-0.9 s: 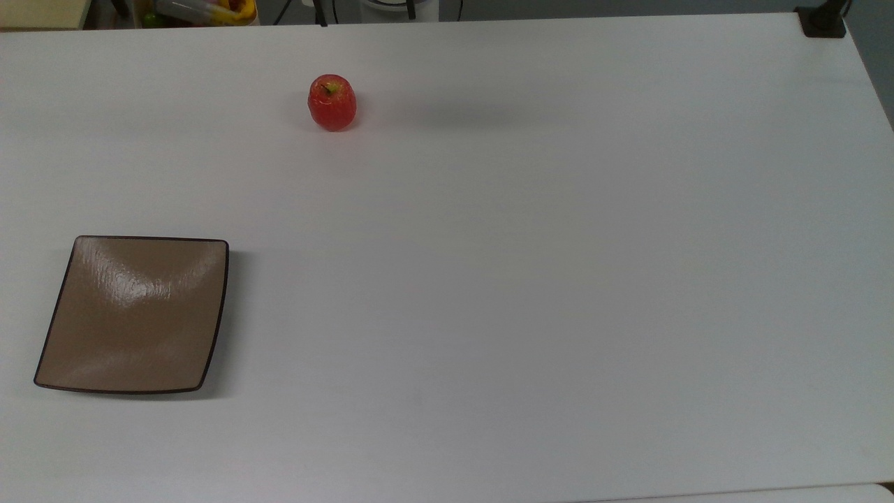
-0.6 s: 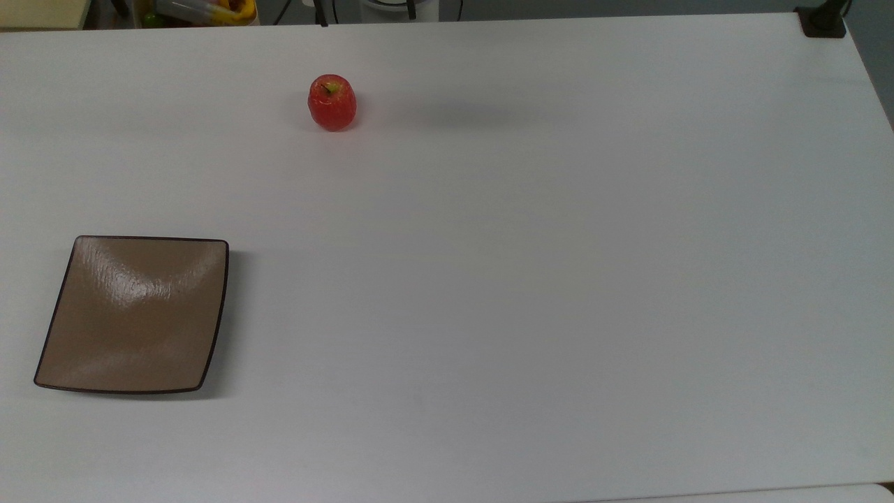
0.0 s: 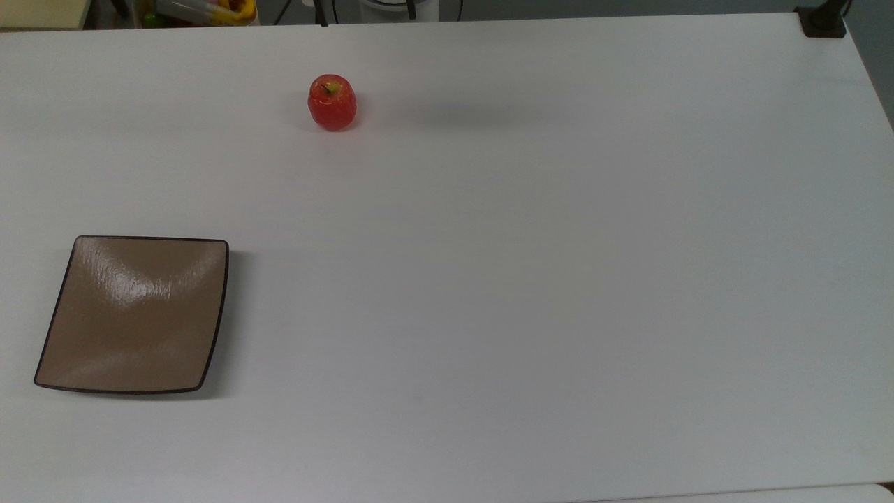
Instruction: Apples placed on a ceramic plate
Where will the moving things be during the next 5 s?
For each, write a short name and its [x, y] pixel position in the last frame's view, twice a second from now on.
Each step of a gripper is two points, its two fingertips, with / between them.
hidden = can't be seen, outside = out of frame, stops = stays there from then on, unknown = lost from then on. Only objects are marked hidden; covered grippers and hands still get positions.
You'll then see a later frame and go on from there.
red apple: [332, 102] [332, 102] [332, 102] [332, 102] [332, 102] [332, 102] [332, 102] [332, 102] [332, 102] [328, 101] [320, 79]
gripper: [328, 18]/[408, 12] [334, 21]/[413, 13] [341, 3]/outside outside [311, 38]/[374, 29] [307, 71]/[366, 63] [299, 94]/[356, 87] [300, 104]/[355, 97] [303, 109]/[355, 101] [308, 109]/[350, 104] [295, 88]/[341, 84]

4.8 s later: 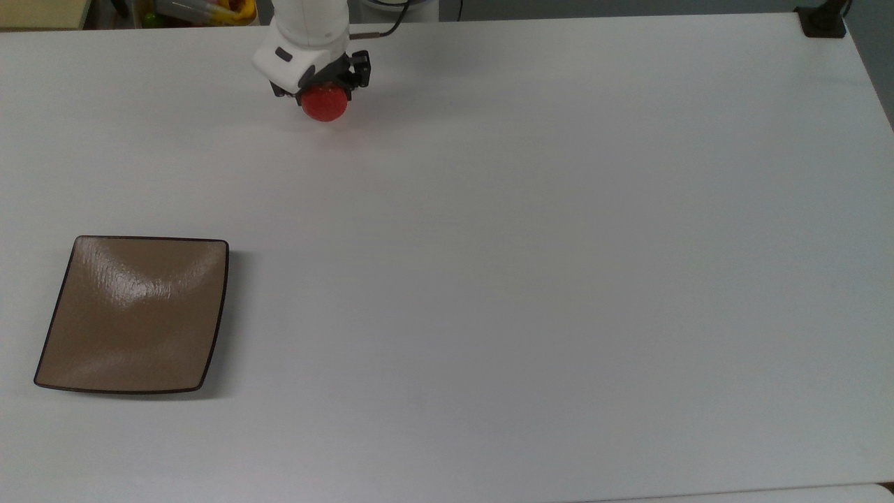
red apple: [324, 94] [310, 46] [281, 40] [229, 83] [157, 192] [144, 269] [149, 297] [144, 306] [140, 320] stops
gripper: [301, 99]/[344, 94] [287, 51]/[338, 47] [267, 16]/[325, 11] [202, 82]/[261, 76] [124, 206]/[187, 201] [118, 280]/[177, 278] [125, 306]/[182, 305] [113, 303]/[179, 302] [102, 301]/[177, 301] [82, 235]/[166, 240] [155, 40]/[240, 49]

